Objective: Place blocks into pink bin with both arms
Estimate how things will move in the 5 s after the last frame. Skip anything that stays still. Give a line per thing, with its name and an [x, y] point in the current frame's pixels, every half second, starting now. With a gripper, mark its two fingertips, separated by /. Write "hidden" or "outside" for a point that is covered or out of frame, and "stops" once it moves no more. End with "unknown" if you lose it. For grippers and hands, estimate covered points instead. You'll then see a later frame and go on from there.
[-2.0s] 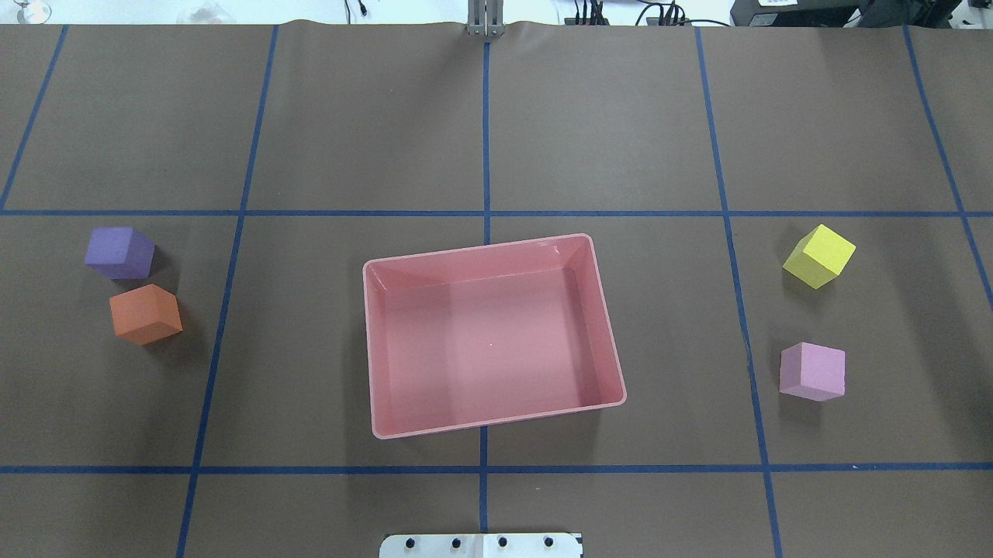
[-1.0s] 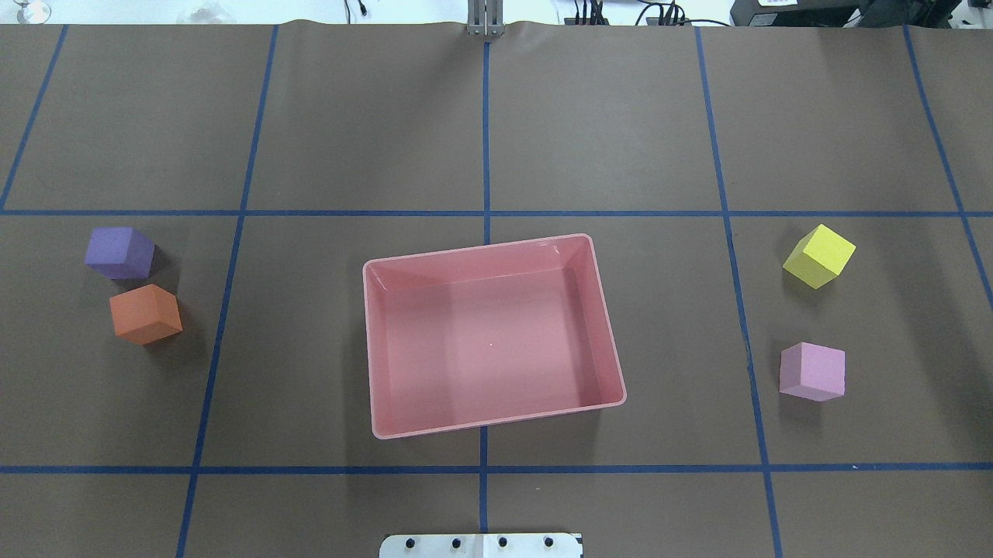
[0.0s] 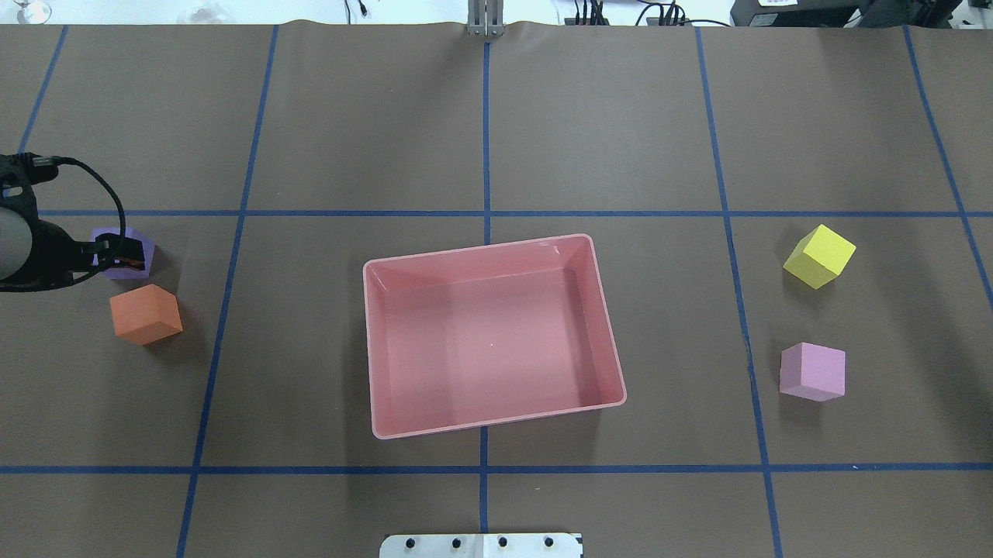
orange block: [146, 315] [146, 315] [146, 315] [146, 315] [155, 316] [148, 290] [180, 255] [279, 246] [378, 237] [450, 234] [460, 241]
robot's left gripper: [71, 277]/[138, 264] [80, 309]/[144, 295] [100, 309]/[162, 294] [115, 316]/[176, 304] [136, 319]/[177, 311] [120, 294]/[161, 282] [157, 248]/[199, 235] [240, 201]/[284, 182] [360, 210]/[403, 182] [423, 239]/[466, 209] [429, 242]/[471, 212]
robot's right gripper: outside outside outside outside outside outside [934, 194]/[991, 187] [876, 222]/[933, 229] [834, 281]/[891, 291] [803, 331]/[863, 341] [790, 358]/[851, 366]

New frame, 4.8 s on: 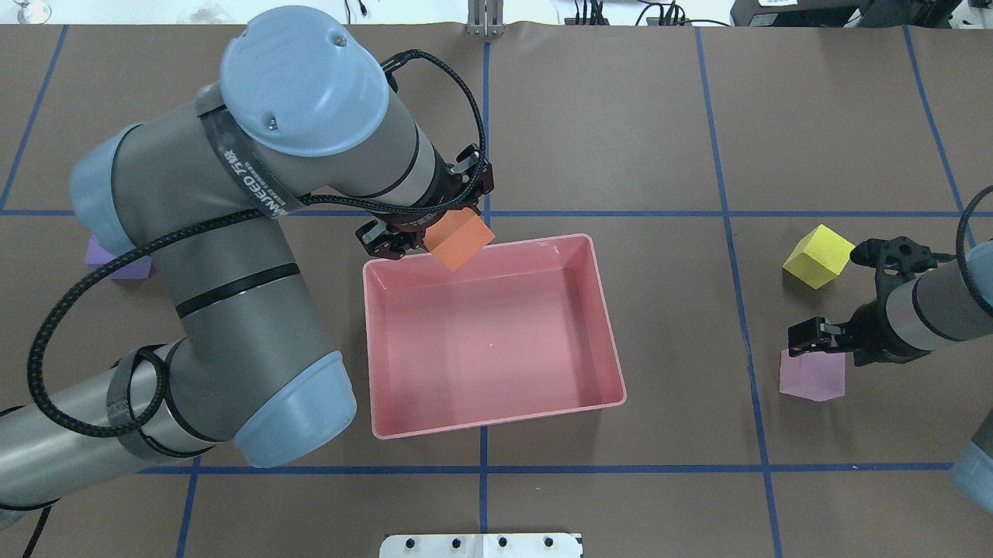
orange block: [459, 239] [461, 243] [477, 257] [511, 281] [541, 312] stops
pink block: [813, 372] [813, 372] [813, 372] [813, 370] [812, 344] [786, 303] [682, 288] [578, 273] [504, 309] [488, 318] [468, 331]
robot's left gripper: [429, 241]/[471, 211] [430, 245]/[472, 215] [451, 256]/[492, 228] [467, 265]/[525, 228] [438, 245]/[505, 208] [291, 213]/[366, 197] [159, 172]/[235, 172] [79, 173]/[151, 181] [49, 174]/[115, 182] [46, 178]/[109, 183] [68, 188]/[125, 183]
robot's right gripper: [794, 349]/[854, 357] [790, 364]/[851, 371] [786, 371]/[847, 377] [792, 371]/[835, 375] [797, 347]/[835, 353] [781, 285]/[816, 295] [660, 226]/[699, 237] [555, 267]/[599, 271] [478, 309]/[522, 307] [467, 317]/[510, 314] [451, 314]/[523, 312]

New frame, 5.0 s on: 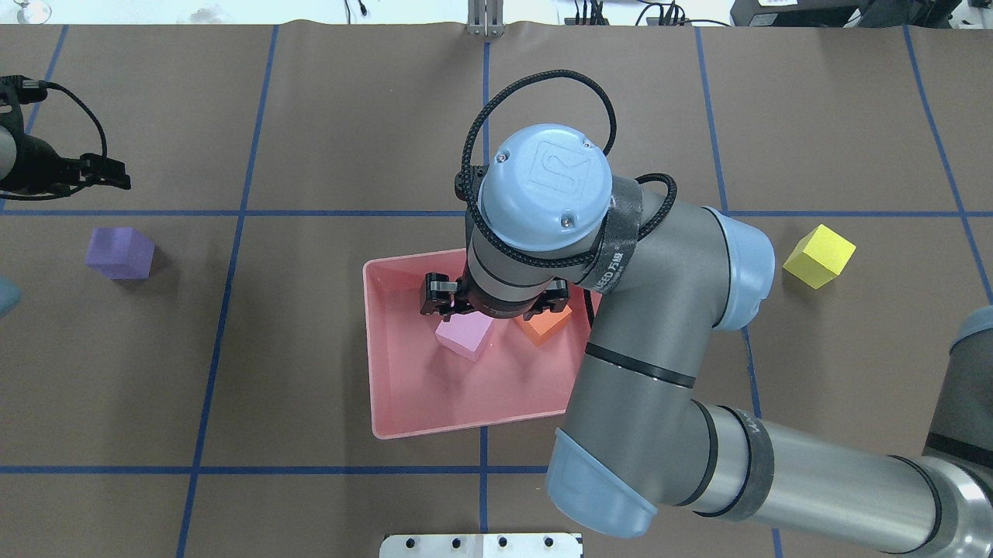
purple block: [119, 253] [119, 253] [119, 253] [119, 253] [121, 254] [130, 254] [167, 226] [269, 213] [361, 230] [429, 277] [446, 294]
robot's left gripper: [69, 189]/[126, 183] [84, 210]/[139, 206] [79, 234]/[135, 235] [81, 244]/[135, 246] [98, 248]/[131, 249] [109, 247]/[142, 248] [140, 218]/[179, 218] [235, 175]/[279, 167] [347, 218]/[391, 205] [399, 264]/[443, 250] [422, 280]/[466, 267]
robot's right gripper: [450, 314]/[523, 312] [466, 287]/[541, 290] [525, 221]/[601, 228] [643, 178]/[718, 176] [724, 171]/[797, 161] [785, 169]/[857, 154] [840, 202]/[907, 179] [842, 219]/[896, 193] [844, 237]/[885, 204] [841, 254]/[873, 216] [820, 268]/[849, 231]

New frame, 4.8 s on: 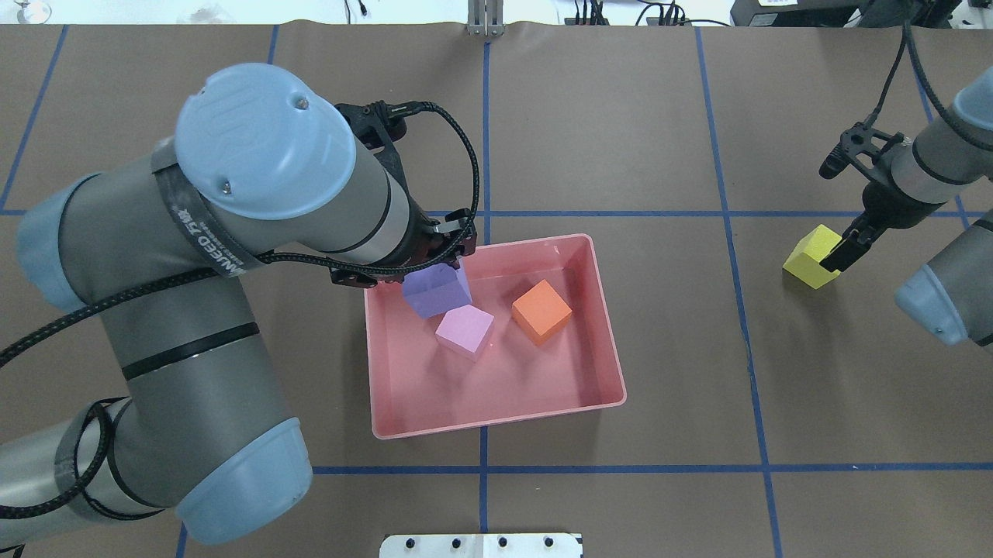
purple block: [436, 288] [457, 300] [492, 327] [535, 362] [551, 375] stops
yellow block: [819, 256] [819, 256] [818, 255] [815, 253] [798, 231] [722, 204] [598, 207] [525, 272] [503, 313] [501, 350] [504, 343]
robot's left gripper: [409, 274]/[452, 261] [433, 287]/[476, 273] [443, 301]/[487, 288] [431, 304]/[505, 282] [423, 276]/[498, 253] [342, 222]/[416, 211] [222, 185]/[295, 189] [108, 158]/[184, 174] [31, 153]/[109, 172] outside/[24, 167] outside
robot's right gripper: [828, 265]/[858, 227] [816, 267]/[845, 230] [815, 271]/[845, 236] [811, 271]/[837, 240] [801, 240]/[824, 223] [715, 194]/[747, 191] [583, 193]/[621, 204] [503, 265]/[543, 274] [484, 307]/[524, 314] [487, 318]/[552, 327] [577, 271]/[647, 275]

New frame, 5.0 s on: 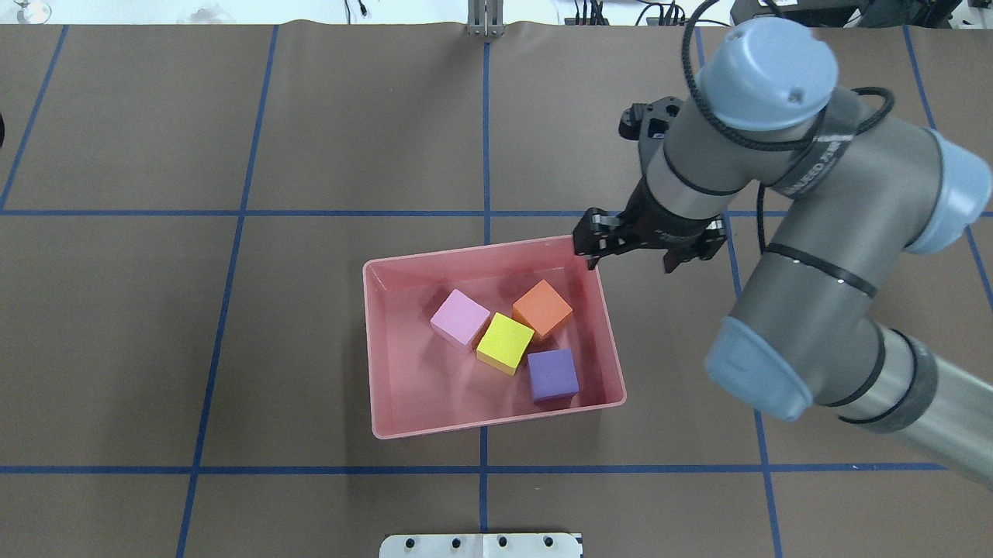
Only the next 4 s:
robot's right gripper: [590, 267]/[660, 269] [817, 222]/[882, 201] [983, 196]/outside outside outside outside outside outside outside

